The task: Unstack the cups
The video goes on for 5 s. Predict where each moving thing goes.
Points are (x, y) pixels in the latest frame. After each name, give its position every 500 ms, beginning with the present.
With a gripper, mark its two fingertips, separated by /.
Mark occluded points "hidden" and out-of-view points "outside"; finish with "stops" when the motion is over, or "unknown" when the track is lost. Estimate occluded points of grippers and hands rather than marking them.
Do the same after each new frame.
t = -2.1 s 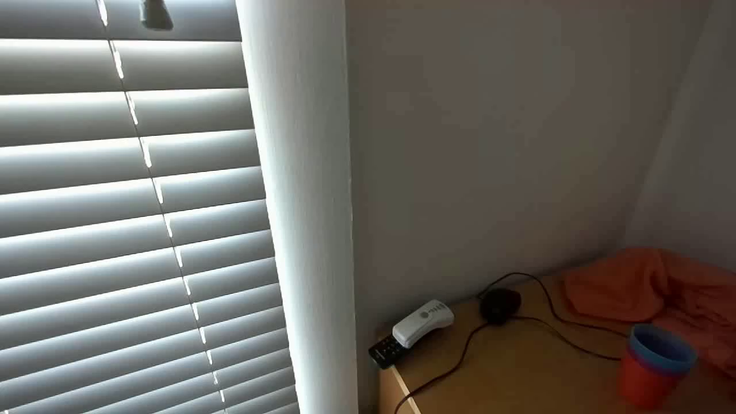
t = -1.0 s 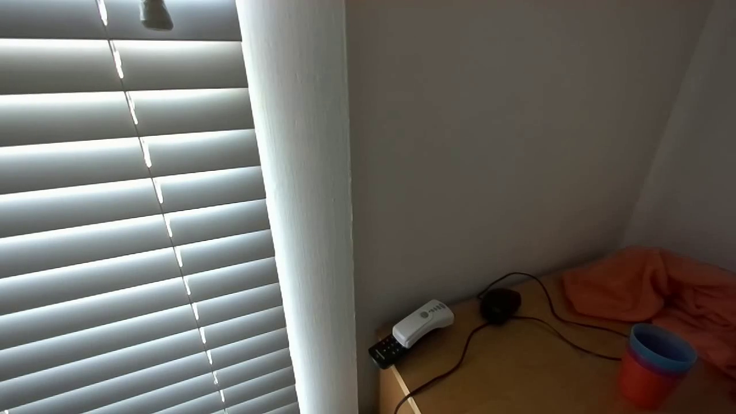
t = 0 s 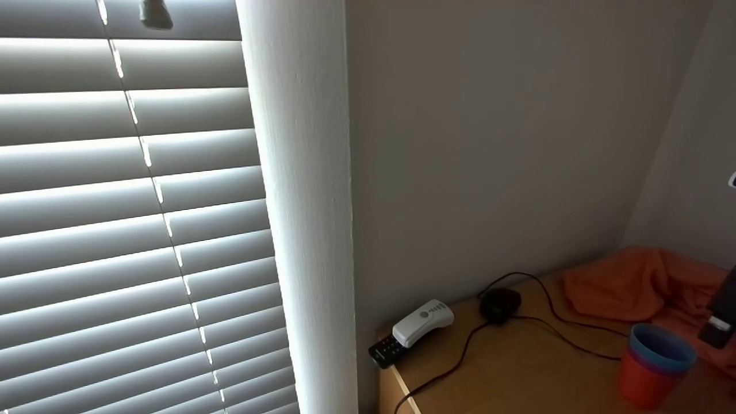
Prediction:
gripper: (710, 345)/(735, 338) (664, 347)/(698, 338) (637, 350)/(667, 342) (641, 350)/(652, 347) (651, 345)/(656, 342) (649, 353)/(654, 349) (649, 347)/(654, 343) (642, 344)/(647, 340) (638, 345)/(644, 342) (635, 346)/(640, 342) (642, 336)/(647, 333)

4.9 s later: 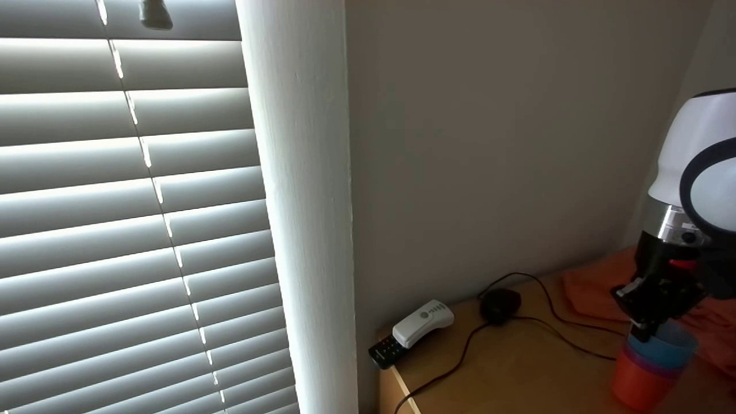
blue cup: (658, 354) (667, 337) (673, 327) (670, 343) (658, 375) (638, 388) (618, 401) (607, 408) stops
gripper: (639, 339)/(645, 336) (649, 326)/(654, 323) (655, 320)/(661, 316) (653, 339)/(659, 335) (642, 372)/(648, 367) (621, 387)/(627, 383) (600, 402)/(607, 398) (583, 407)/(600, 392) (592, 369)/(631, 344) (626, 344)/(678, 327) (634, 347)/(691, 337)

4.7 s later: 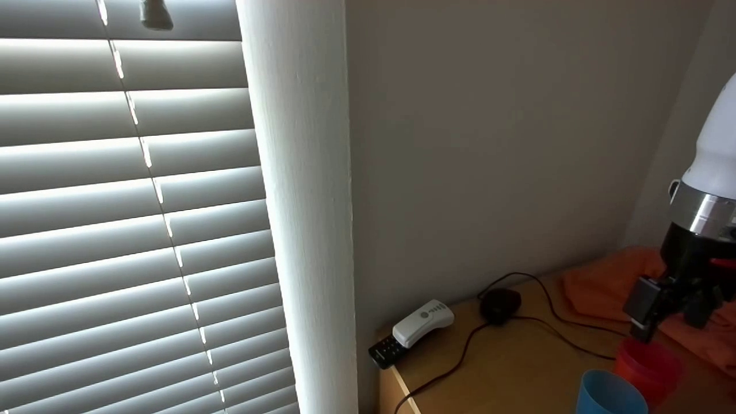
pink cup: (646, 371) (646, 371) (646, 372) (648, 373) (649, 375) (646, 373) (653, 374) (671, 375) (675, 368) (680, 357) (701, 347)
orange cup: (644, 377) (644, 377) (644, 377) (646, 379) (647, 380) (644, 378) (650, 381) (667, 384) stops
gripper: (639, 339)/(693, 325) (632, 351)/(689, 343) (626, 361)/(683, 358) (629, 359)/(664, 357) (633, 358)/(646, 357) (632, 355)/(639, 353) (638, 356)/(645, 355) (653, 359)/(660, 358) (657, 352)/(664, 351) (664, 340)/(671, 339) (690, 324)/(695, 324)

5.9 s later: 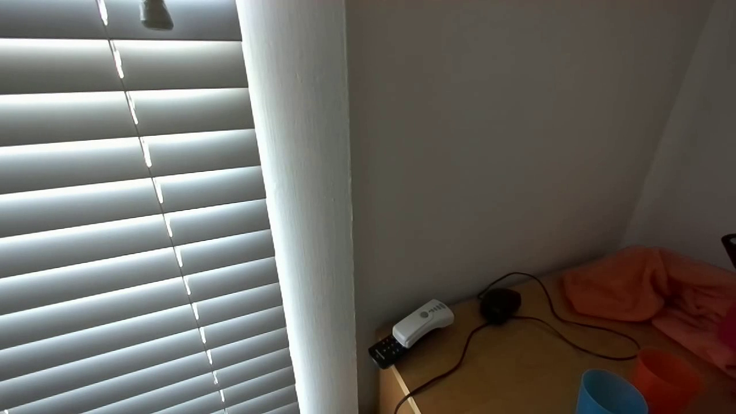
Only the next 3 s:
pink cup: (735, 329) (735, 330) (730, 345) (715, 350) (706, 354) (702, 355) (700, 355)
gripper: (735, 298)/(735, 298) (732, 300)/(734, 300) (715, 316)/(722, 316) (694, 324)/(701, 324) (682, 328)/(690, 328) (669, 319)/(692, 324) (650, 294)/(708, 310)

